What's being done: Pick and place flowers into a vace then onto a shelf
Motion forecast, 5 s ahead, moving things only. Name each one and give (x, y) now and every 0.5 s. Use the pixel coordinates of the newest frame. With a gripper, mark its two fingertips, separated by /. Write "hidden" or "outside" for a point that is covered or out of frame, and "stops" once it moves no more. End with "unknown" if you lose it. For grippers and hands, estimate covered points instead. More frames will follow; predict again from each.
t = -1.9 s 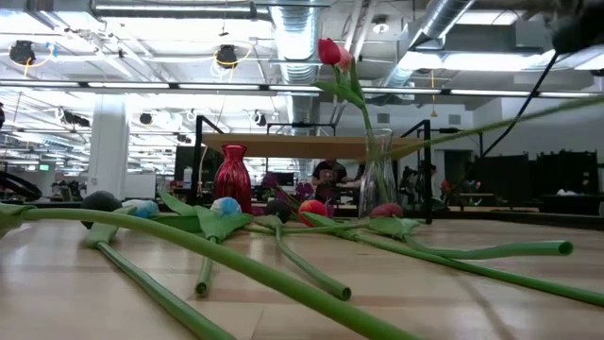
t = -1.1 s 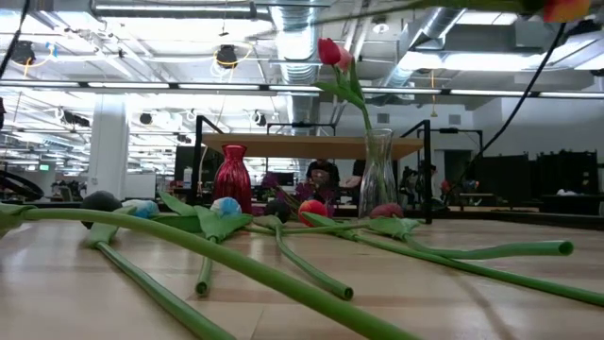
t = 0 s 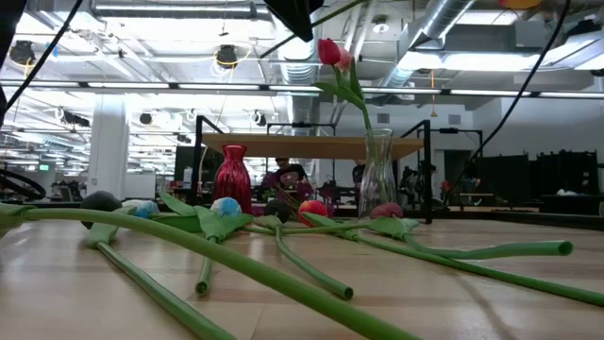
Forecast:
yellow-orange tulip: (406, 2) (453, 13) (453, 5) (453, 5) (453, 2) (396, 142) (365, 110) (357, 36) hidden hidden hidden
robot's left gripper: (307, 40)/(295, 26) (305, 22)/(292, 10) (314, 22)/(300, 11) (304, 57)/(290, 48) (302, 60)/(301, 60) (280, 68)/(280, 68) (271, 15)/(271, 15) outside outside outside outside
robot's right gripper: outside (528, 17)/(528, 17) (539, 7)/(539, 7) (533, 10)/(533, 10) outside outside/(519, 10) outside/(519, 11) outside/(524, 9) outside outside outside

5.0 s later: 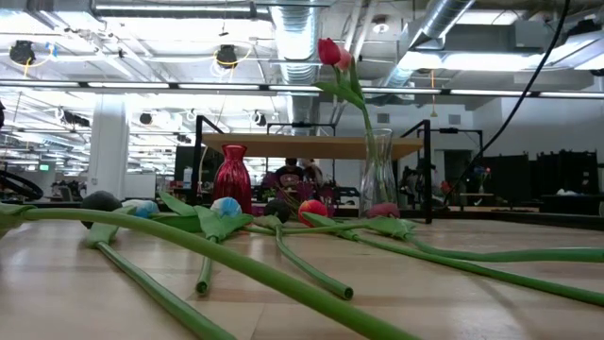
yellow-orange tulip: hidden hidden hidden hidden (382, 5) (376, 7) (378, 31) (379, 59) (387, 74) (393, 88) (397, 98)
clear glass vase: (378, 178) (378, 178) (378, 178) (378, 178) (378, 178) (378, 178) (378, 178) (378, 178) (379, 178) (391, 177) (397, 177)
crimson tulip: (358, 109) (358, 109) (358, 109) (358, 109) (358, 109) (358, 109) (358, 109) (358, 109) (359, 108) (368, 105) (374, 105)
pale pink tulip: (365, 115) (365, 115) (365, 115) (365, 115) (365, 115) (365, 115) (365, 115) (365, 115) (366, 114) (374, 109) (380, 108)
robot's right gripper: outside outside outside outside outside outside (363, 55)/(363, 55) (362, 90)/(363, 91) (371, 91)/(379, 100) (389, 91)/(395, 105) (388, 94)/(394, 107)

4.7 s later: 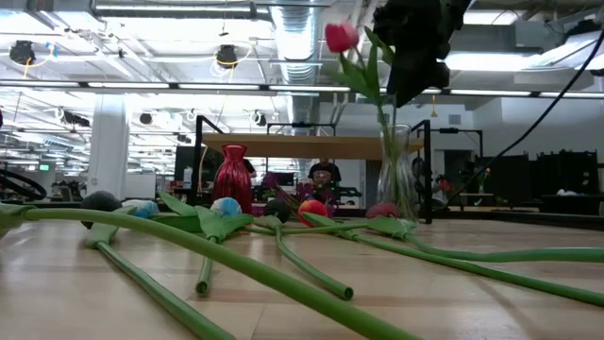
yellow-orange tulip: (395, 94) (398, 100) (401, 107) (411, 109) (419, 107) stops
maroon tulip: (438, 246) (438, 246) (438, 246) (438, 246) (438, 246) (437, 247) (434, 235) (411, 176) hidden hidden hidden
robot's right gripper: (388, 94)/(394, 106) (394, 97)/(400, 111) (436, 111)/(439, 121) (476, 97)/(491, 108) (440, 98)/(472, 115) (394, 234)/(444, 259) (436, 261)/(440, 263) (378, 180)/(378, 180) outside outside outside

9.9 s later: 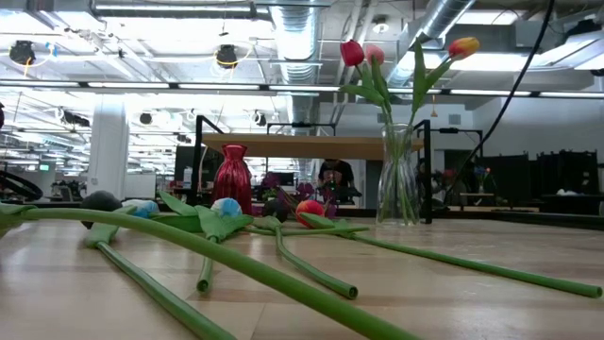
maroon tulip: hidden hidden hidden hidden hidden (408, 4) (397, 8) (397, 14) (414, 26) (406, 36) (408, 49)
robot's right gripper: outside outside outside outside outside outside outside outside outside (399, 13)/(399, 13) (392, 15)/(395, 21)

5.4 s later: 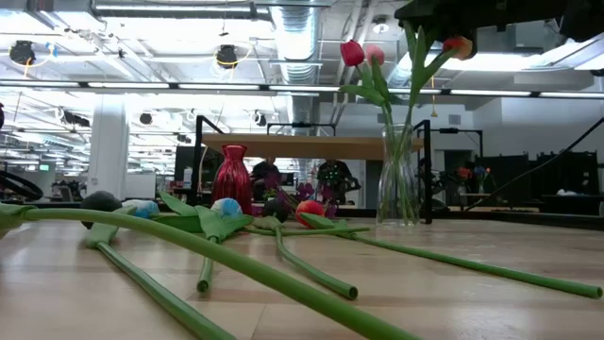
yellow-orange tulip: (416, 106) (417, 102) (425, 91) stops
maroon tulip: (410, 54) (413, 85) (414, 94) (418, 105) (408, 116) stops
robot's left gripper: outside outside outside outside outside outside outside (106, 15)/outside (90, 50)/(39, 27) (63, 45)/outside (40, 78)/outside
robot's right gripper: (392, 16)/(395, 23) (382, 14)/(390, 30) (387, 6)/(394, 21) outside outside outside outside outside outside outside outside

